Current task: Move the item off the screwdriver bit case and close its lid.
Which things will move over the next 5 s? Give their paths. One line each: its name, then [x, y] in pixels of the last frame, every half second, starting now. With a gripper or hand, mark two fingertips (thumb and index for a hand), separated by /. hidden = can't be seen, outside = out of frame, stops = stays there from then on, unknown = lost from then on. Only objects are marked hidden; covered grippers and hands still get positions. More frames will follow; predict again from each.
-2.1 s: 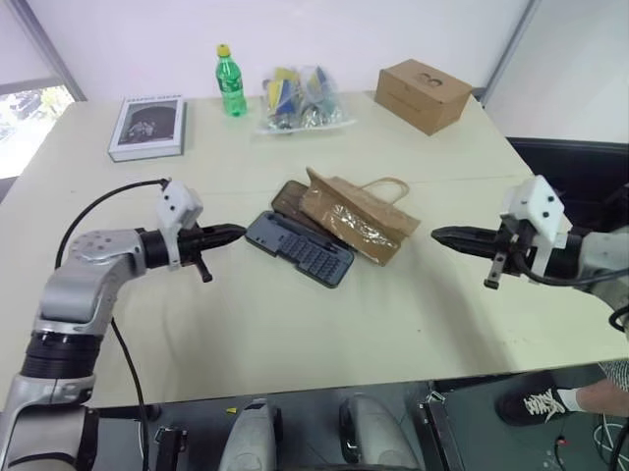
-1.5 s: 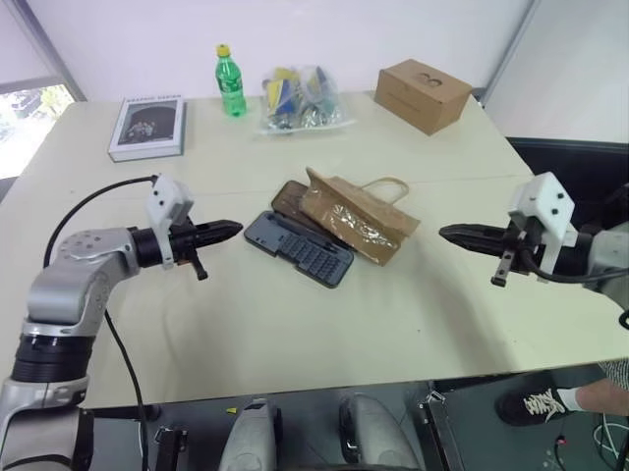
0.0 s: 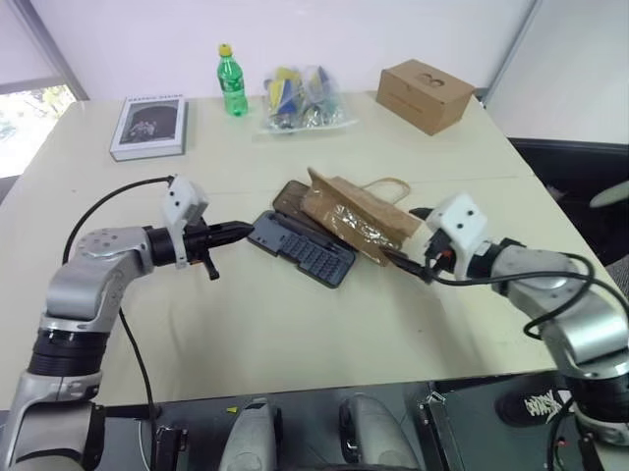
brown paper bag: [359, 216] [359, 216] [359, 208] [438, 167] [477, 183] [477, 190] stops
screwdriver bit case with tinted lid: [312, 233] [312, 233] [312, 233] [312, 233] [312, 233] [312, 233] [312, 233] [312, 233] [311, 231] [311, 226] [304, 260]
left gripper: [254, 227]/[254, 230] [257, 229]/[257, 232] [255, 231]/[255, 234] [257, 232]/[257, 235] stops
right gripper: [407, 211]/[379, 249] [403, 214]/[379, 244] [390, 227]/[387, 230] [462, 192]/[459, 195] [484, 205]/[479, 209] [477, 211]/[460, 225] [439, 190]/[405, 219] [398, 194]/[374, 221] [364, 200]/[351, 222] [358, 213]/[354, 219] [345, 230]/[344, 233]

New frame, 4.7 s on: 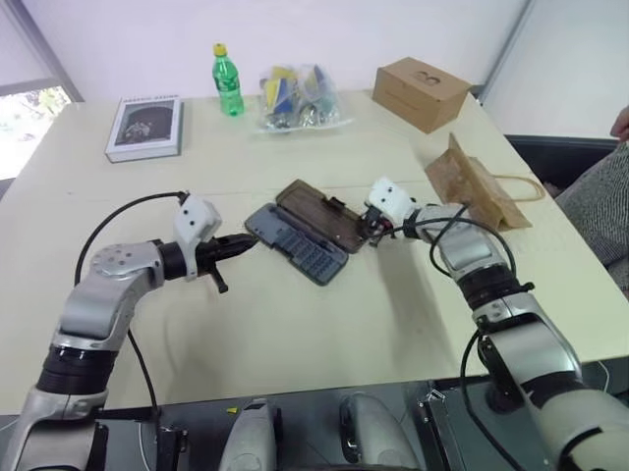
screwdriver bit case with tinted lid: [309, 231] [301, 279] [301, 288] stops
left gripper: [258, 237]/[258, 240] [258, 233]/[258, 236] [256, 236]/[256, 239] [257, 236]/[257, 239] [258, 235]/[258, 238] [260, 248]/[260, 251] [264, 284]/[264, 287] [266, 298]/[266, 301] [267, 307]/[267, 310] stops
right gripper: [355, 221]/[353, 224] [338, 236]/[338, 239] [327, 236]/[327, 239] [327, 235]/[328, 238] [327, 229]/[335, 253] [349, 202]/[343, 244] [365, 201]/[343, 244] [354, 205]/[337, 249] [346, 212]/[332, 249] [346, 222]/[330, 252] [339, 235]/[332, 248]
human hand: [620, 139]/[610, 134] [623, 143]/[616, 138] [626, 149]/[620, 143] outside outside [624, 196]/[616, 191] [612, 189]/[605, 185] [621, 180]/[615, 175] outside outside outside

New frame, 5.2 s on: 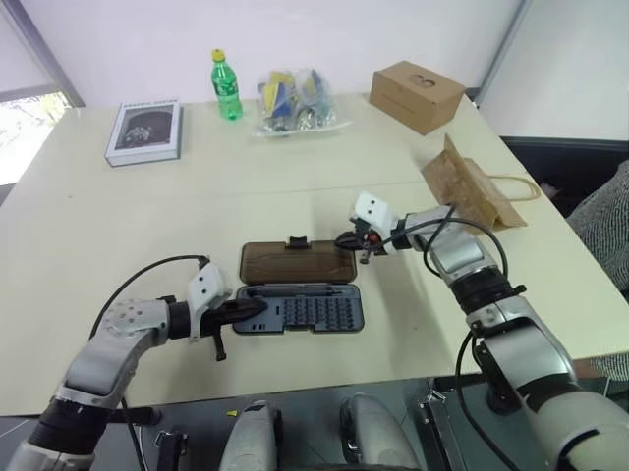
screwdriver bit case with tinted lid: [299, 287] [300, 284] [300, 284] [298, 284] [297, 286] [294, 288] [292, 290] [293, 292] [293, 292] [292, 302] [296, 313]
left gripper: [267, 304]/[267, 307] [270, 303]/[270, 305] [270, 298]/[270, 301] [277, 297]/[277, 300] [276, 278]/[276, 281] [262, 268]/[262, 271] [248, 258]/[248, 261] [251, 250]/[251, 253] [254, 248]/[254, 251] [258, 258]/[258, 261] [233, 313]/[233, 316]
right gripper: [334, 240]/[333, 243] [339, 233]/[338, 237] [342, 238]/[341, 242] [342, 239]/[342, 243] [341, 240]/[341, 244] [339, 242]/[339, 246] [337, 244]/[337, 248] [337, 244]/[337, 248] [345, 226]/[338, 275] [412, 234]/[399, 283] [413, 241]/[398, 288]
human hand: outside outside outside outside outside outside outside [626, 162]/[618, 153] [602, 164]/[591, 159] [605, 176]/[596, 174] [598, 172]/[588, 173]

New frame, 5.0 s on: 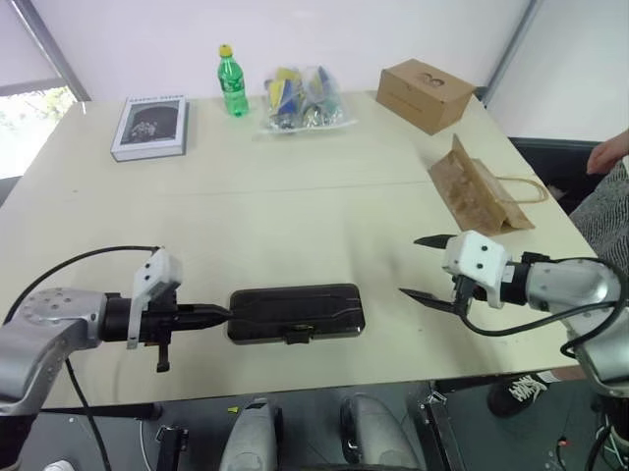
left gripper: [233, 313]/[233, 316] [249, 294]/[249, 297] [270, 273]/[270, 276] [290, 252]/[290, 254] [298, 263]/[297, 266] [302, 263]/[301, 266] [306, 263]/[305, 266] [308, 279]/[307, 282] [306, 283]/[305, 286] stops
right gripper: [413, 241]/[398, 288] [374, 267]/[363, 304] [330, 297]/[322, 323] [286, 328]/[281, 341] [285, 337]/[284, 340] [283, 339]/[282, 341] [282, 339]/[281, 341] [281, 338]/[280, 340] [283, 338]/[282, 340] [284, 338]/[283, 340] [286, 333]/[285, 336]
human hand: [598, 172]/[588, 173] [582, 162]/[571, 162] [568, 153]/[557, 151] [554, 144]/[543, 139] [573, 160]/[563, 162] [585, 177]/[575, 172] [569, 166]/[558, 168] [559, 172]/[548, 174] stops

